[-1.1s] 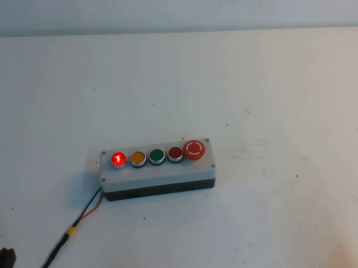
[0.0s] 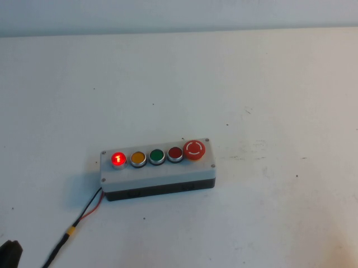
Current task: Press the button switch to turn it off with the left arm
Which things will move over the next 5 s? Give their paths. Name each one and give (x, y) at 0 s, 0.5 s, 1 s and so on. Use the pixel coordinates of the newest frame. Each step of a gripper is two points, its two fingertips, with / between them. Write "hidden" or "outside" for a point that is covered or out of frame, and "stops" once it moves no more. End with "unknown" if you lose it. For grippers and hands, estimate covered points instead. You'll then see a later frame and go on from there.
robot's left gripper: (14, 250)/(14, 250) outside (40, 213)/(40, 213) (99, 174)/(99, 174) (123, 159)/(123, 159) (118, 161)/(118, 161) (116, 157)/(116, 157) (116, 161)/(116, 161) (90, 128)/(90, 128) (34, 185)/(34, 185) (22, 195)/(22, 195)

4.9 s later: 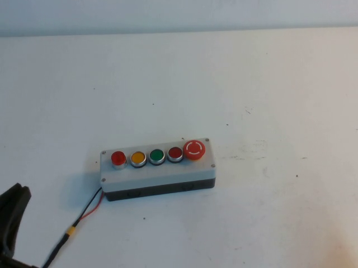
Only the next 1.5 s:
robot's left gripper: (24, 193)/(24, 193) outside (23, 260)/(23, 260) (23, 260)/(23, 260)

